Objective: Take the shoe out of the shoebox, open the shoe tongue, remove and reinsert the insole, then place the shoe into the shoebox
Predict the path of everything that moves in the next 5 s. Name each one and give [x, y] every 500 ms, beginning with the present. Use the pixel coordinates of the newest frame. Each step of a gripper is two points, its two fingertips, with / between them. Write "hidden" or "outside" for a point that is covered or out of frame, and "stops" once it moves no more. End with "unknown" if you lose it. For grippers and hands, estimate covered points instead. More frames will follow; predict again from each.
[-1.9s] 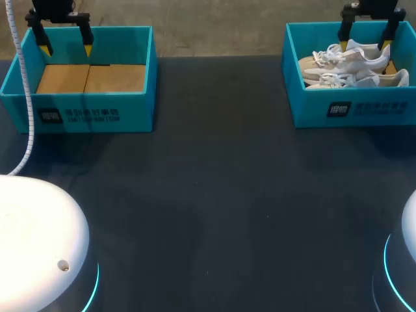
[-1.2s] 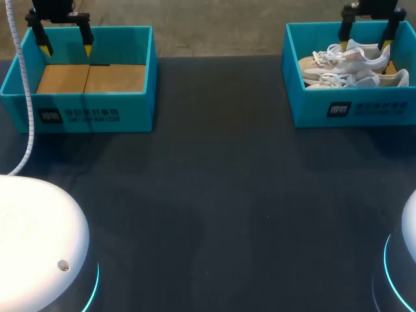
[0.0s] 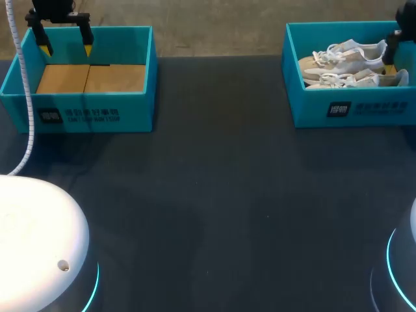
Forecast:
white sneaker: [356, 89] [356, 89] [356, 89] [356, 89] [356, 89] [355, 89] [354, 89] [355, 87] [356, 85] [357, 82] [362, 77]
robot's right gripper: [389, 73]/outside [389, 78]/outside [392, 84]/outside [390, 88]/[415, 86] [392, 91]/[413, 91] [389, 94]/[409, 94] [390, 96]/[404, 97] [395, 96]/[402, 96] [398, 88]/[405, 89] [401, 85]/[407, 85] [408, 81]/[413, 81]

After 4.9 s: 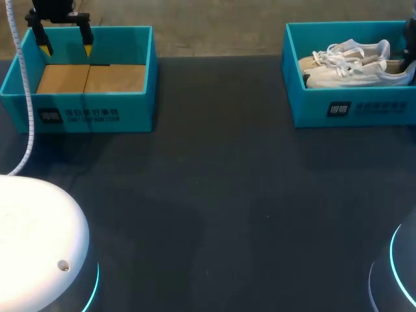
white sneaker: [361, 77] [365, 75] [369, 65] [380, 47] [372, 25] [346, 36] [326, 57] [328, 59] [307, 83] [273, 130] [240, 168]
robot's right gripper: [407, 81]/[412, 81] [415, 80]/outside outside outside outside [412, 38]/outside [394, 58]/[401, 57] [395, 59]/[402, 59] [375, 76]/[383, 76] [343, 126]/[350, 126] [310, 160]/[316, 159]

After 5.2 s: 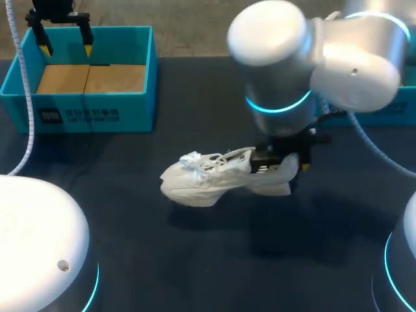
white sneaker: [229, 177] [215, 182] [210, 193] [205, 203] [202, 209] [203, 210] stops
robot's right gripper: [296, 167]/[303, 166] [282, 172]/[288, 172] [276, 188]/[282, 187] [269, 201]/[275, 201] [264, 204]/[269, 204] [265, 208]/[271, 208] [265, 210]/[271, 210] [257, 205]/[278, 206] [242, 193]/[280, 191] [253, 182]/[290, 177] [264, 173]/[297, 171]

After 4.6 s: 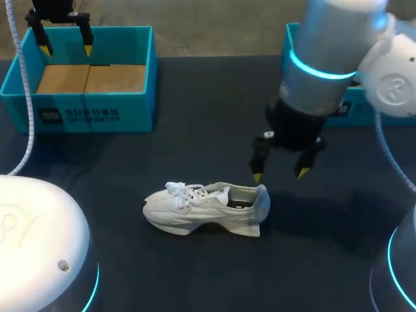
robot's right gripper: [257, 180]/[294, 176] [266, 173]/[298, 172] [278, 173]/[302, 167] [285, 184]/[303, 168] [303, 200]/[310, 174] [311, 201]/[311, 172] [330, 216]/[326, 187] [328, 220]/[326, 191] [317, 220]/[316, 191] [301, 223]/[301, 194] [295, 226]/[296, 198]

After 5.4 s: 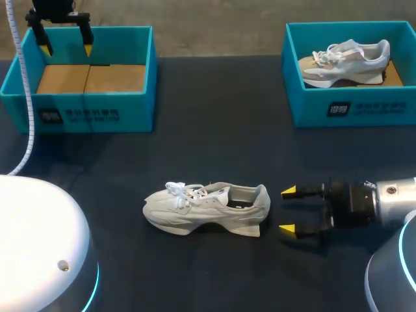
robot's right gripper: [280, 227]/[282, 198] [265, 226]/[266, 197] [259, 225]/[259, 196] [254, 228]/[255, 198] [250, 227]/[251, 198] [247, 226]/[249, 197] [247, 227]/[249, 198] [244, 226]/[246, 197] [242, 227]/[244, 199] stops

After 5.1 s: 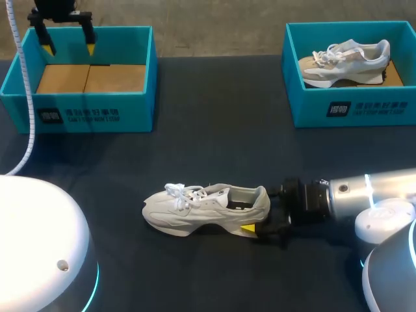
robot's left gripper: [56, 53]/[90, 53] [80, 67]/[117, 65] [106, 90]/[144, 88] [112, 95]/[151, 94] [129, 124]/[169, 123] [150, 163]/[191, 162] [159, 162]/[199, 163] [178, 178]/[217, 181] [195, 184]/[232, 190] [198, 189]/[233, 198] [195, 193]/[229, 202]

